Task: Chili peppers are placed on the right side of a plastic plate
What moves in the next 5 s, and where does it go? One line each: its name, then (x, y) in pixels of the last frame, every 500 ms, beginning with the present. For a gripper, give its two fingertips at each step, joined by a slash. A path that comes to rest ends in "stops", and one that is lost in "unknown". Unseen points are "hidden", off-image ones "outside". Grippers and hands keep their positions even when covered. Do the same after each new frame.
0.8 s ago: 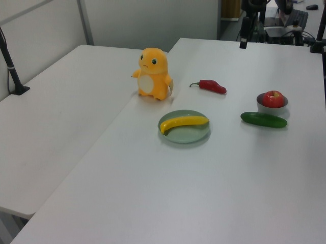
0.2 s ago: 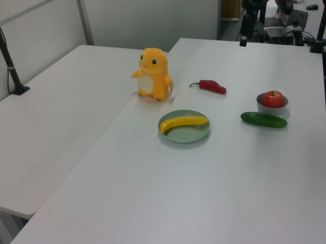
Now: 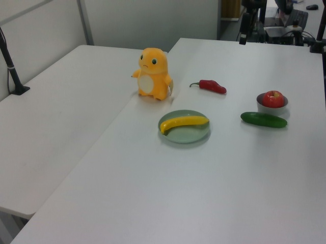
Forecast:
red chili pepper: (211, 86) (211, 86) (211, 86) (211, 86) (211, 86) (210, 86) (207, 81) (204, 69) (202, 76) (202, 90) (201, 102)
gripper: (248, 37)/(243, 44) (242, 34)/(234, 41) (226, 50)/(217, 57) (220, 71)/(211, 79) (219, 78)/(210, 86) (216, 83)/(212, 88) (214, 82)/(211, 85) (207, 66)/(204, 69) (206, 72)/(203, 76) (207, 87)/(205, 90) (205, 99)/(204, 103)

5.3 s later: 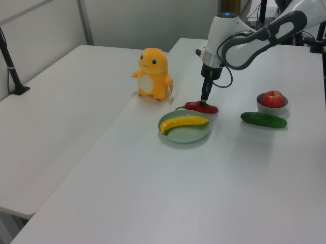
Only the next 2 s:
gripper: (204, 100)/(202, 105) (203, 85)/(199, 96) (221, 54)/(212, 61) (251, 36)/(240, 42) (248, 35)/(241, 41)

